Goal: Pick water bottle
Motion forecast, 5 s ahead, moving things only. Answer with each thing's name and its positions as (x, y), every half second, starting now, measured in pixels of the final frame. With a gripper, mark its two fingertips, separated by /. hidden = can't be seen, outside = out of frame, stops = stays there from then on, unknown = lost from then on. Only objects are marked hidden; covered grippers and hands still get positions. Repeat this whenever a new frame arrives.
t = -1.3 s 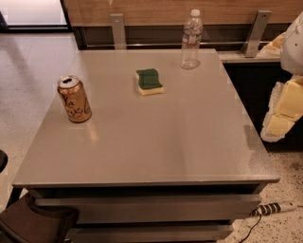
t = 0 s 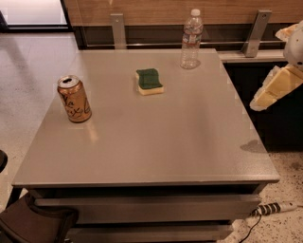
robot gripper: (256, 108)/(252, 104) (243, 73)/(240, 70) (238, 52)/(236, 48) (237, 37)/(235, 33) (232, 34)/(231, 30) (207, 39)/(207, 35) (190, 42)/(194, 37) (179, 43)/(185, 37) (172, 44)/(181, 37) (177, 40)/(182, 35) (178, 39)/(182, 35)

